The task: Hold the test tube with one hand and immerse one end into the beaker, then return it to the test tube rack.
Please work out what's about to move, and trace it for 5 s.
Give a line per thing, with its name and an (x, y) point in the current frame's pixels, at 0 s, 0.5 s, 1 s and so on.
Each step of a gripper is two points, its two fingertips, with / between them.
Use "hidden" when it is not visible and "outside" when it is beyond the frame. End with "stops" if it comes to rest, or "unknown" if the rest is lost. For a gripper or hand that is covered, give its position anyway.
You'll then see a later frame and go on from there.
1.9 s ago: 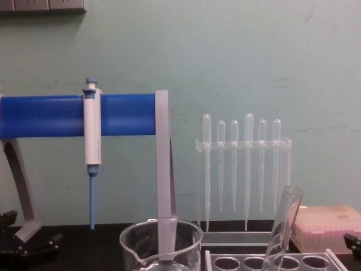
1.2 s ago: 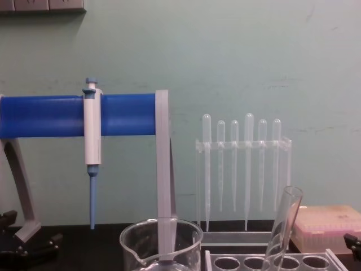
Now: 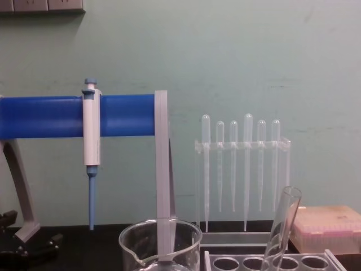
glass test tube: (276, 251) (276, 251) (276, 251) (276, 251) (277, 249) (279, 236) (271, 213) (272, 172) stops
robot's right gripper: outside (268, 254)/(314, 217) (249, 241)/(297, 210) (244, 230)/(285, 208) (255, 225)/(274, 215) (262, 207)/(274, 201) (254, 180)/(264, 175) (252, 141)/(261, 136) (255, 137)/(264, 132) stops

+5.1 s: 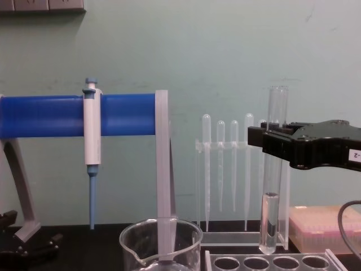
glass test tube: (273, 170) (273, 170) (273, 170) (273, 170) (275, 170) (240, 140) (201, 148) (176, 196) (163, 226) stops
robot's right gripper: (254, 137)/(263, 133) (254, 137)/(263, 133) (254, 137)/(263, 133) (254, 137)/(263, 133) (254, 137)/(264, 133) (235, 106)/(245, 103) (159, 103)/(170, 100) (145, 175)/(155, 170) (144, 196)/(153, 190) stops

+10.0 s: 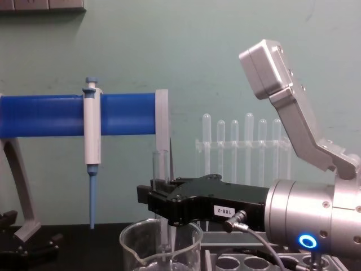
glass test tube: (163, 225) (163, 225) (163, 225) (163, 225) (163, 225) (163, 225) (163, 225) (163, 225) (163, 225) (164, 208) (166, 167)
robot's right gripper: (144, 194)/(154, 188) (144, 194)/(153, 189) (144, 194)/(153, 189) (144, 194)/(154, 188) (144, 194)/(154, 189) (144, 194)/(153, 188) (144, 194)/(153, 189) (144, 194)/(153, 189) (144, 194)/(153, 189) (144, 194)/(153, 188) (142, 143)/(153, 139)

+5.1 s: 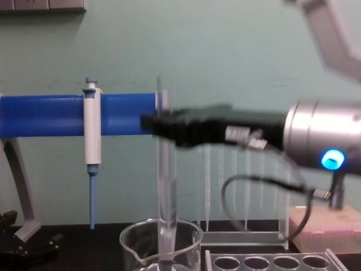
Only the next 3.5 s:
glass test tube: (167, 159) (249, 127) (269, 183) (263, 205) (258, 224) (254, 232) (249, 239) (246, 245)
robot's right gripper: (147, 122)/(158, 117) (227, 88)/(237, 85) (249, 147)/(259, 143) (243, 169)/(253, 164) (239, 200)/(248, 193) (233, 225)/(249, 213) (291, 256)/(330, 227) outside

